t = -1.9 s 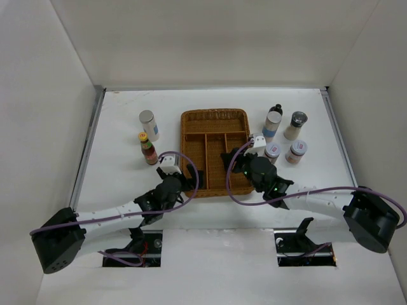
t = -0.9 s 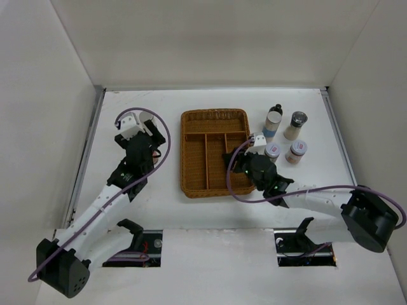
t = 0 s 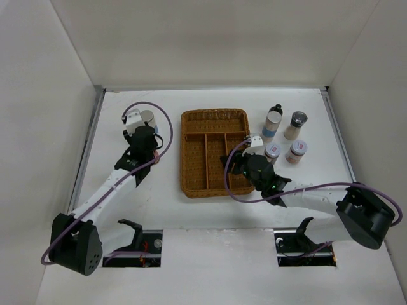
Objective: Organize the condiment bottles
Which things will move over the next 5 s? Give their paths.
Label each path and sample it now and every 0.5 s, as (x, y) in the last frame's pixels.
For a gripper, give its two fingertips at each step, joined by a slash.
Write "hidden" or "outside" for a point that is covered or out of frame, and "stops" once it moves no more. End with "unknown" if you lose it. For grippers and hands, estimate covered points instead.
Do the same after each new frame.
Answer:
red sauce bottle with yellow cap: (149, 148) (177, 127) (189, 116) (195, 115) stops
tall white shaker with silver lid: (149, 125) (149, 125) (149, 125) (149, 125) (149, 125) hidden hidden hidden hidden (195, 140) (195, 140)
robot's left gripper: (141, 138)/(147, 135) (167, 107)/(174, 106) (185, 94)/(191, 94) (192, 99)/(198, 98) (185, 102)/(203, 100) (152, 97)/(174, 90) (136, 119)/(155, 112) (139, 125)/(151, 121) (174, 125)/(188, 124) (186, 133)/(201, 133) (175, 136)/(197, 134)
robot's right gripper: (221, 157)/(233, 155) (220, 155)/(236, 153) (222, 153)/(237, 151) (222, 153)/(238, 151) (222, 153)/(238, 151) (222, 153)/(238, 151) (221, 153)/(239, 151) (221, 154)/(238, 152) (224, 153)/(241, 151) (230, 149)/(248, 149) (261, 135)/(282, 143)

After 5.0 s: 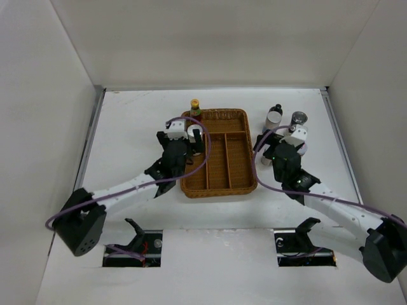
short jar with white lid: (271, 154) (271, 154) hidden hidden (215, 141) stops
short jar with white lid: (296, 152) (296, 152) (296, 152) (296, 152) (296, 152) (296, 152) hidden (296, 152) (289, 153) (254, 157) (221, 161)
robot's left gripper: (176, 135)/(199, 134) (147, 158)/(165, 148) (148, 157)/(165, 147) (147, 156)/(164, 146) (148, 156)/(164, 146) (148, 156)/(164, 146) (151, 156)/(168, 147) (159, 159)/(176, 152) (159, 158)/(176, 151) (158, 158)/(175, 150) (155, 157)/(171, 148)
robot's right gripper: (259, 136)/(279, 142) (262, 145)/(283, 152) (267, 144)/(283, 150) (216, 128)/(232, 127) (208, 135)/(223, 134) (208, 139)/(224, 137) (237, 123)/(257, 127) (300, 135)/(318, 149) (294, 142)/(307, 151) (265, 138)/(281, 143) (215, 153)/(230, 151)

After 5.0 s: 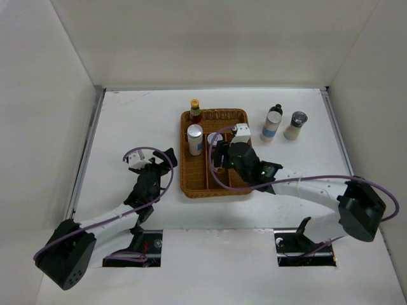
tall shaker with blue label: (271, 126) (271, 126) (271, 126) (271, 126) (270, 126) (248, 118) (237, 129) (235, 135) stops
robot's right gripper: (213, 153)/(228, 151) (207, 161)/(223, 158) (249, 116)/(269, 121) (268, 109)/(289, 116) (266, 116)/(280, 120) (245, 108)/(262, 108) (231, 121)/(247, 120) (227, 128)/(243, 127) (248, 108)/(270, 111) (265, 112)/(284, 118) (268, 110)/(283, 114)

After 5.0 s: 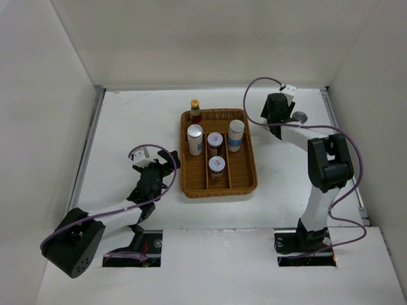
white bottle with black cap: (273, 118) (272, 122) hidden (238, 151) stops
grinder with dark clear top: (295, 126) (295, 126) (295, 126) (295, 126) (295, 126) (295, 126) (294, 127) (280, 139) (266, 150) (244, 164) (242, 167)
robot's right gripper: (269, 109)/(282, 114) (264, 117)/(279, 121) (241, 140)/(257, 141) (234, 145)/(249, 145) (236, 135)/(256, 135) (294, 110)/(314, 121) (288, 114)/(307, 122) (288, 118)/(302, 124) (262, 133)/(279, 136) (237, 154)/(254, 153) (231, 163)/(249, 161)

